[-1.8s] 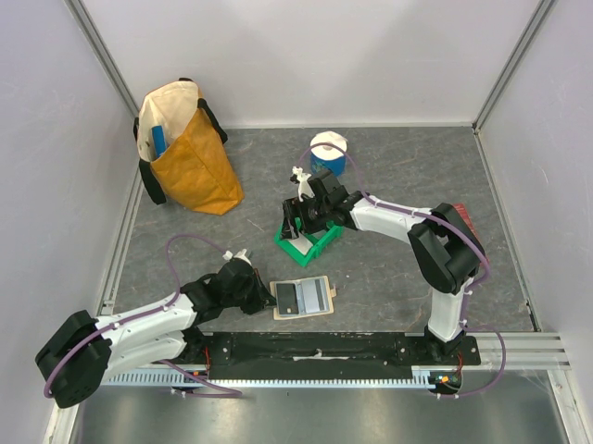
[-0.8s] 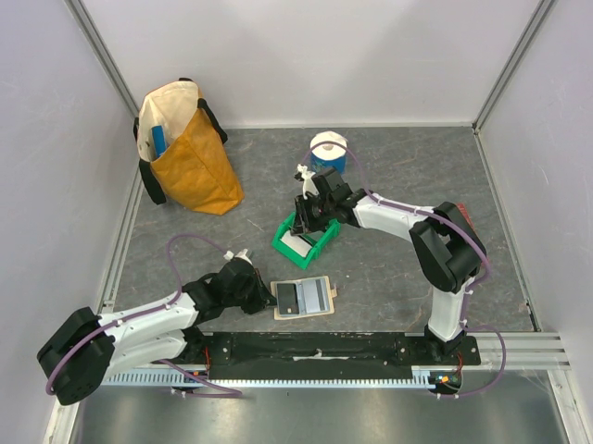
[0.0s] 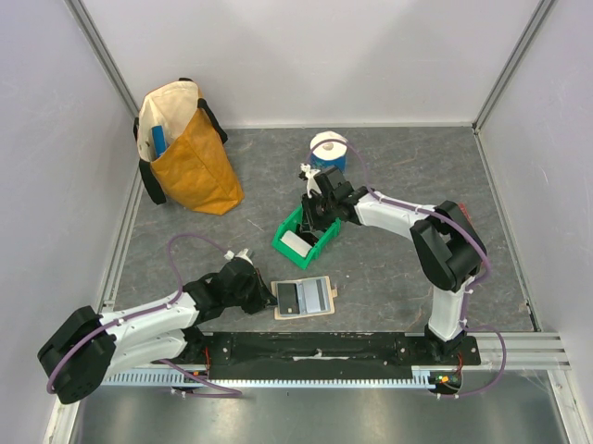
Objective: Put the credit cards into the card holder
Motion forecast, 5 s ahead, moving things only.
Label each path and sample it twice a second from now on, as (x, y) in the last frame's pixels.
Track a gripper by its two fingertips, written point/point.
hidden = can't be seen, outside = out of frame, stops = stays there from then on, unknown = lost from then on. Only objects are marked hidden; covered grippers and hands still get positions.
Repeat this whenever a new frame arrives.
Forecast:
black credit card: (307, 236) (307, 232) (309, 214) (303, 247) (284, 281) hidden hidden hidden hidden hidden hidden
robot's right gripper: (303, 230)/(304, 229) (305, 233)/(305, 233) (307, 208)/(307, 208) (307, 248)/(307, 248) (285, 281)/(285, 281) (280, 275)/(280, 275) (285, 274)/(285, 274) (290, 272)/(290, 272) (305, 273)/(305, 273) (319, 278)/(319, 278) (304, 281)/(304, 281)

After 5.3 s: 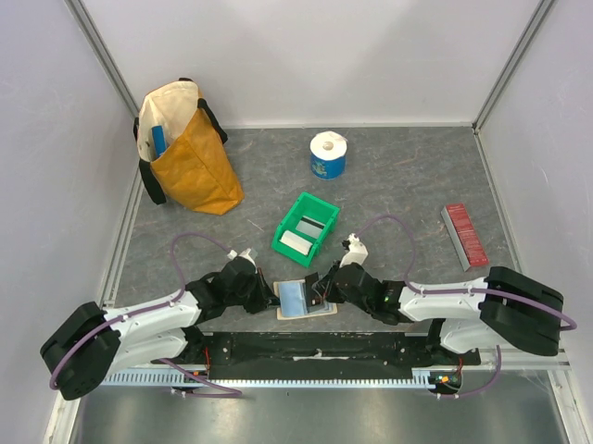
black credit card: (313, 290) (310, 293) (308, 295) (306, 296) (302, 297) (299, 298) (299, 299) (294, 299) stops
robot's right gripper: (314, 285)/(314, 285) (310, 289)/(310, 289) (309, 291)/(309, 291) (308, 293)/(308, 293) (304, 295)/(304, 295) (302, 294)/(304, 295) (304, 292)/(312, 293) (298, 295)/(304, 295) (297, 298)/(300, 298) (292, 293)/(300, 293) (314, 275)/(331, 274)

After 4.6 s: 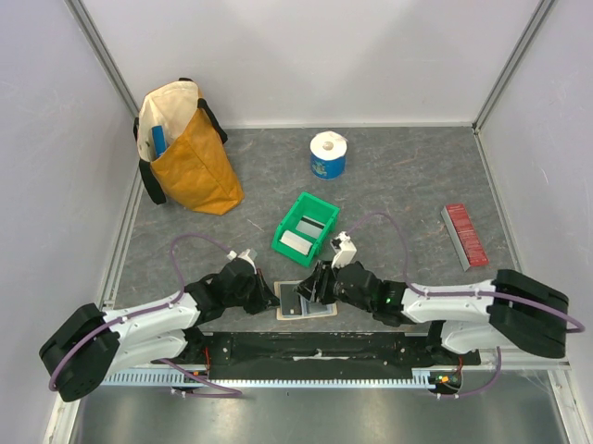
robot's right gripper: (295, 288)/(305, 286) (324, 272)/(344, 271) (333, 281)/(352, 280) (330, 285)/(340, 283) (318, 287)/(331, 284) (322, 288)/(341, 285) (313, 288)/(330, 285) (308, 295)/(323, 294) (308, 297)/(324, 295) (301, 297)/(316, 295) (298, 292)/(313, 290)

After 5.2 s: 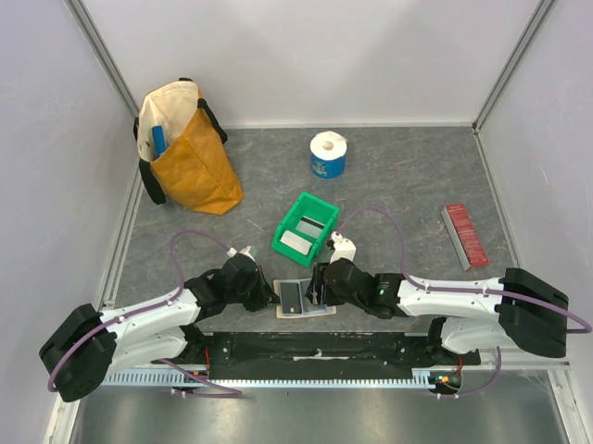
robot's right gripper: (306, 293)/(322, 291) (306, 297)/(322, 295) (296, 296)/(310, 294) (281, 301)/(294, 298) (306, 290)/(322, 288) (308, 294)/(325, 293) (309, 297)/(325, 295) (297, 301)/(311, 299) (307, 293)/(323, 291) (309, 299)/(324, 297) (305, 300)/(318, 298)

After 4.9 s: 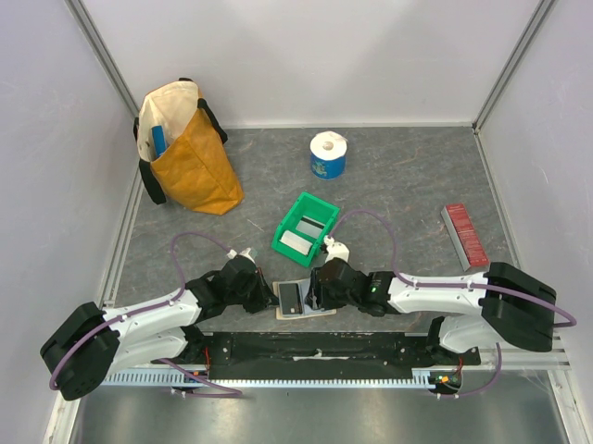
robot's right gripper: (306, 300)/(319, 298) (290, 303)/(305, 300) (297, 294)/(315, 291) (310, 299)/(328, 297) (308, 301)/(323, 299) (305, 303)/(320, 299) (304, 302)/(319, 298) (303, 300)/(316, 297) (290, 298)/(301, 295) (307, 287)/(322, 284) (330, 292)/(341, 290)

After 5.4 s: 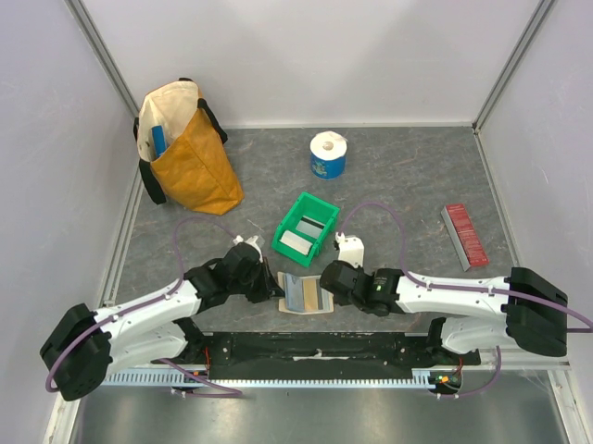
beige card holder: (306, 293) (313, 294) (321, 297) (322, 298) (322, 298) (319, 298) (313, 298) stops
robot's left gripper: (284, 295)/(284, 295) (296, 291)/(296, 291) (312, 297)/(316, 297) (322, 303)/(330, 303) (323, 297)/(324, 297) (311, 294)/(311, 294) (310, 295)/(310, 295) (309, 289)/(309, 289) (298, 290)/(298, 290) (301, 294)/(301, 294) (308, 295)/(308, 295)

